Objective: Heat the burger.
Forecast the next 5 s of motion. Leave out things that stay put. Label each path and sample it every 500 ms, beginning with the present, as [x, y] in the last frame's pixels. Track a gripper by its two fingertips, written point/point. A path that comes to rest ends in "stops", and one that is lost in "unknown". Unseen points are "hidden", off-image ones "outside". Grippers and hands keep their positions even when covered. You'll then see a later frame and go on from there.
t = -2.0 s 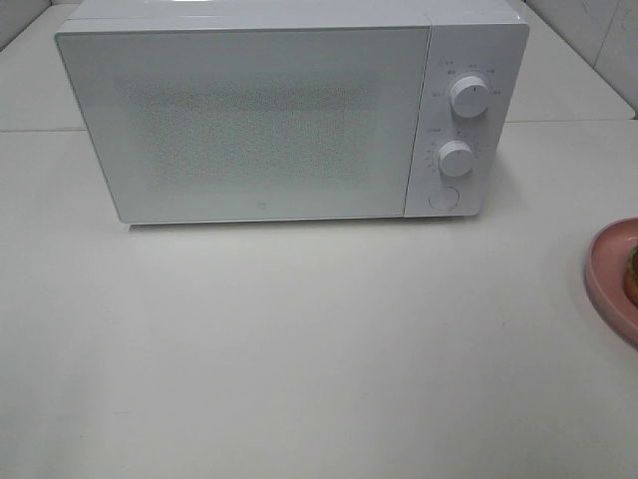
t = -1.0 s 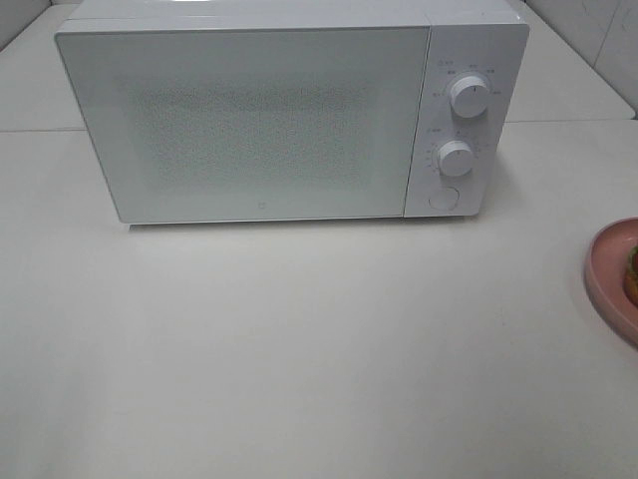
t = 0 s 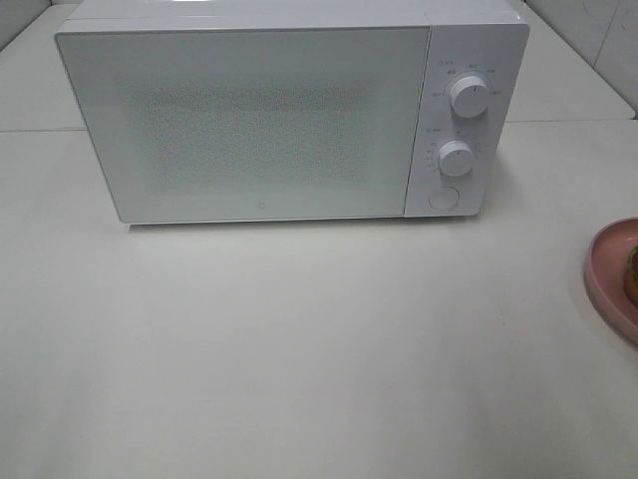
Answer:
black robot gripper: outside [623, 172]/[627, 118] [606, 180]/[612, 156] [558, 200]/[567, 184] [506, 210]/[511, 197] [481, 207]/[478, 197] [456, 212]/[453, 204] [444, 213]/[442, 206] [442, 209]/[440, 202] [440, 206]/[438, 199] [438, 204]/[436, 197]

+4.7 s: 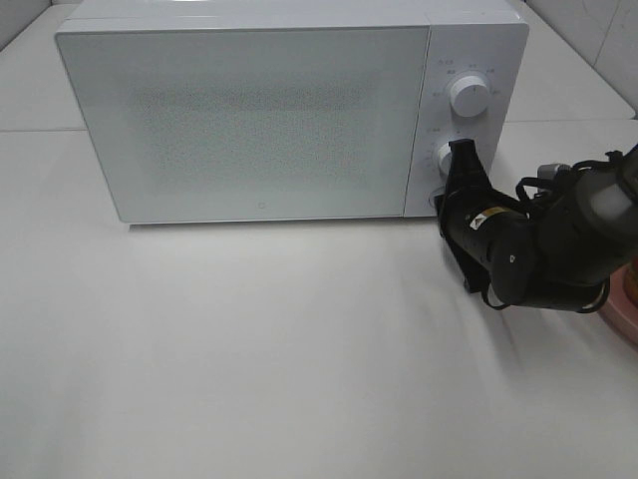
white microwave door: [253, 126] [253, 126] [248, 142] [242, 163] [214, 189] [179, 212] stops
black robot gripper: [440, 205]/[438, 198] [437, 203]/[435, 197] [437, 201]/[435, 196] [437, 200]/[435, 194] [437, 200]/[436, 194] [437, 200]/[436, 194] [440, 198]/[439, 191] [445, 201]/[444, 193] [456, 217]/[454, 210] [482, 259]/[490, 252] [526, 323]/[560, 313]

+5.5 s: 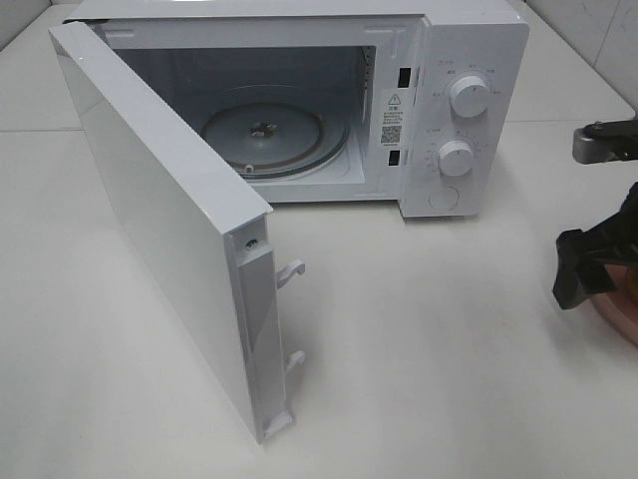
pink plate: [636, 285] [636, 285] [636, 285] [636, 291] [636, 295] [636, 287] [621, 279] [599, 271] [548, 267] [478, 267] [439, 259]
burger: [636, 265] hidden hidden hidden hidden hidden hidden [592, 236] [546, 230] [470, 220] [423, 210]
black robot gripper: [564, 303]/[634, 279] [553, 312]/[629, 286] [543, 321]/[625, 293] [558, 320]/[609, 302] [576, 316]/[595, 307] [592, 321]/[605, 311] [597, 317]/[609, 306] [600, 310]/[611, 300] [574, 295]/[584, 285] [529, 275]/[539, 265] [496, 263]/[506, 253]

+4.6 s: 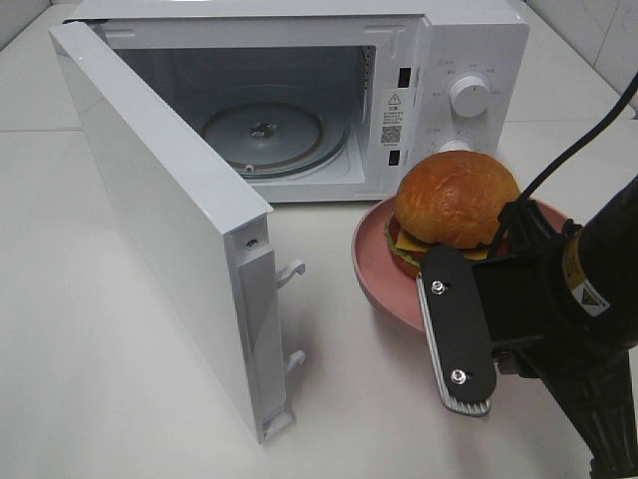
pink plate: [465, 267] [433, 256] [399, 248] [356, 236] [325, 213] [300, 185] [281, 166] [268, 153] [256, 142] [250, 133] [250, 127]
burger: [455, 218] [415, 209] [376, 203] [331, 195] [306, 174] [288, 149] [270, 135] [256, 126] [242, 118] [234, 110] [233, 103]
black robot gripper: [520, 271]/[530, 261] [490, 260]/[500, 250] [458, 251]/[468, 241] [410, 233]/[420, 223] [377, 204]/[387, 195] [353, 175]/[363, 167] [333, 157]/[342, 149] [317, 145]/[326, 137] [302, 134]/[311, 126] [291, 128]/[300, 121] [285, 128]/[293, 120]

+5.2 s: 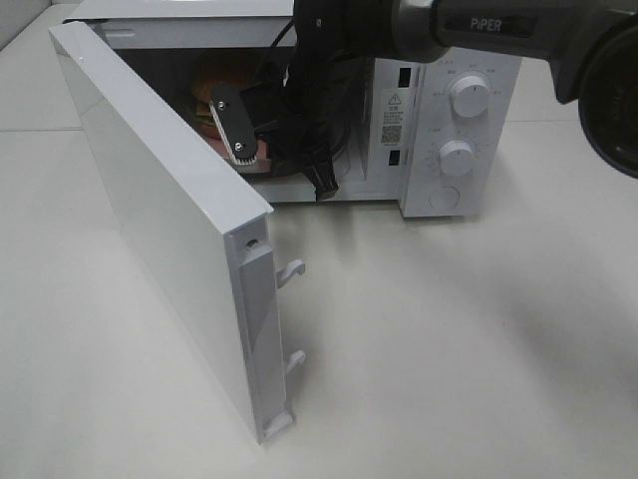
pink plate: [250, 125] [257, 123] [264, 121] stops
burger: [232, 100] [242, 96] [252, 92] stops
black robot gripper: [283, 128]/[291, 120] [290, 132]/[298, 124] [298, 137]/[305, 128] [302, 152]/[305, 130] [306, 170]/[304, 131] [318, 186]/[306, 139] [347, 206]/[324, 148] [383, 229]/[351, 154] [442, 248]/[418, 169] [523, 258]/[528, 189] outside

